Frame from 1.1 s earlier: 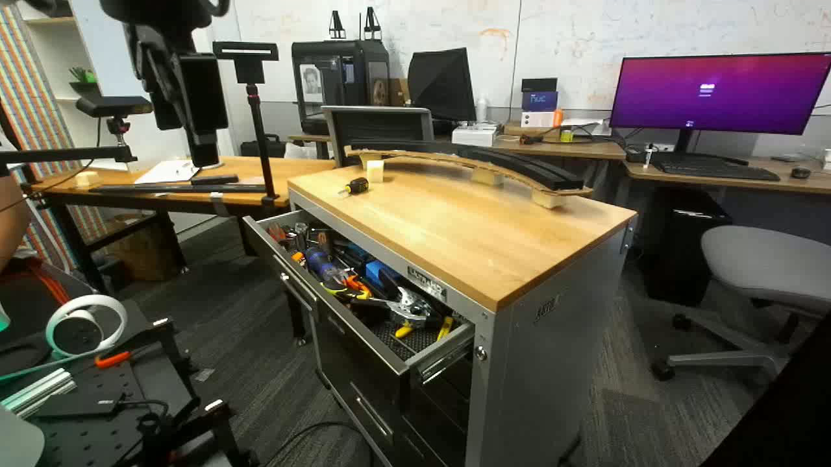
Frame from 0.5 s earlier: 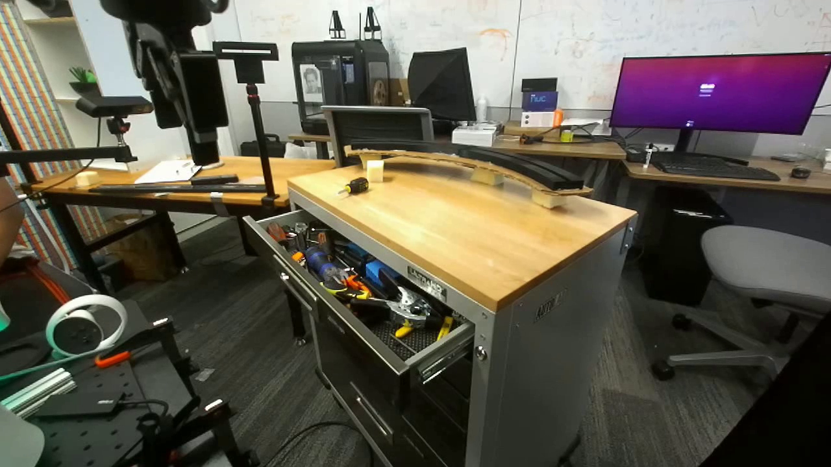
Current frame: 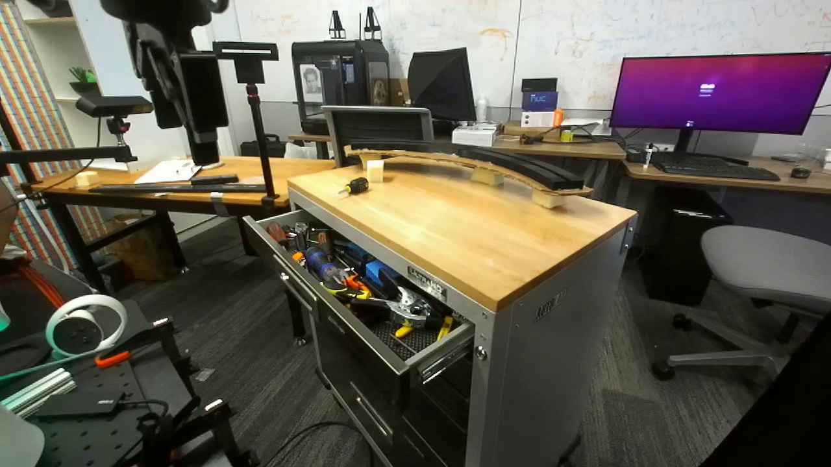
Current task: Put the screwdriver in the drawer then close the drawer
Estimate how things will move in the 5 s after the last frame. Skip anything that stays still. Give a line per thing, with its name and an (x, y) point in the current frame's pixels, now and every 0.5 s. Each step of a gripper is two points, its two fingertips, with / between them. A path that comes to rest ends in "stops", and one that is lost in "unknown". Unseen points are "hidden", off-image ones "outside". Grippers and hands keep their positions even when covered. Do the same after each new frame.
black and yellow stubby screwdriver: (356, 187) (356, 187) (356, 187) (356, 187) (356, 187) (356, 187) (356, 187) (359, 186) (342, 190) (300, 203) (300, 225)
gripper: (207, 165)/(173, 132) (250, 165)/(214, 151) (287, 170)/(257, 166) (324, 180)/(298, 175) (335, 189)/(309, 181) (356, 186)/(329, 178) (354, 197)/(334, 190) (353, 197)/(348, 196) (337, 197)/(335, 196) (283, 226)/(281, 225) (289, 230)/(285, 229)

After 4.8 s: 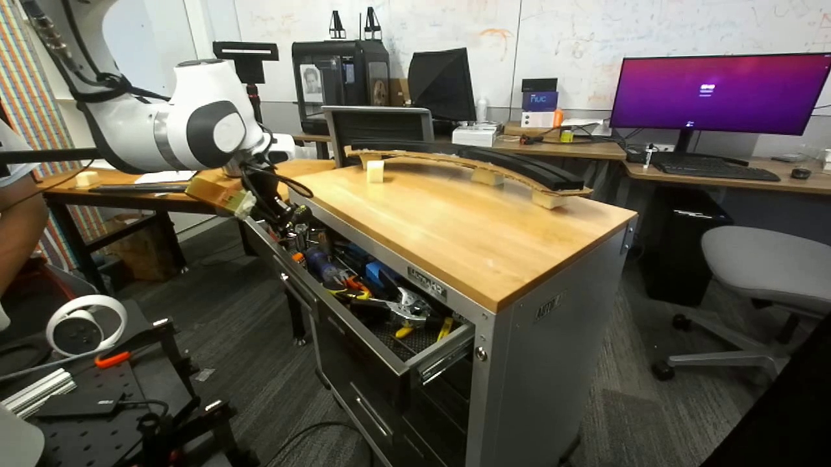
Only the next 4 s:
black and yellow stubby screwdriver: (295, 218) (307, 236) (308, 237) (308, 237) (316, 236) hidden hidden hidden hidden
black and grey tool drawer: (360, 283) (360, 283) (360, 283) (360, 283) (368, 280) (385, 274) (402, 268) (412, 264) (417, 262)
gripper: (283, 235)/(281, 235) (295, 229)/(280, 225) (280, 258)/(258, 250) (283, 274)/(277, 268) (290, 285)/(290, 285) (313, 273)/(312, 272) (326, 264)/(325, 263) (334, 259)/(333, 258) (337, 264)/(333, 256)

